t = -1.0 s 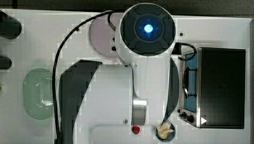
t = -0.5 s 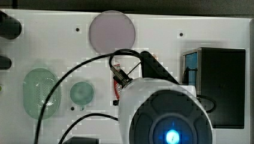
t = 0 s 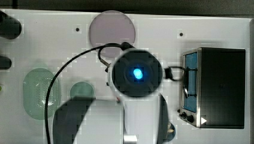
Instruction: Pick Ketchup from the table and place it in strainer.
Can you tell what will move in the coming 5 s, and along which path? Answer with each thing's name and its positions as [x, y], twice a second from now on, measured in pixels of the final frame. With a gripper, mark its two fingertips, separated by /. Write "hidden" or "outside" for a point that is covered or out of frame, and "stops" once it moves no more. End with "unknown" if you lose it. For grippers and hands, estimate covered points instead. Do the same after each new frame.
red ketchup bottle: [119, 82] hidden hidden [119, 82] [119, 82] [121, 81] [116, 82] [100, 82] [58, 87] [35, 99] [41, 95]
gripper: [139, 90]/[117, 75] [133, 89]/[112, 85] [133, 84]/[113, 86] [132, 85]/[114, 87] [129, 88]/[113, 90] [129, 89]/[117, 90] [128, 86]/[115, 88] [111, 86]/[94, 88] [59, 98]/[42, 99] [35, 113]/[19, 114] [46, 106]/[25, 105]

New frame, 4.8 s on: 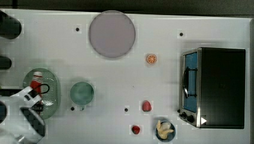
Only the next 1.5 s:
red ketchup bottle: [35, 96] [49, 93] [48, 92] hidden
gripper: [39, 107]/[22, 107] [51, 104]/[31, 102] [51, 91]/[29, 88] [91, 79]/[70, 67]

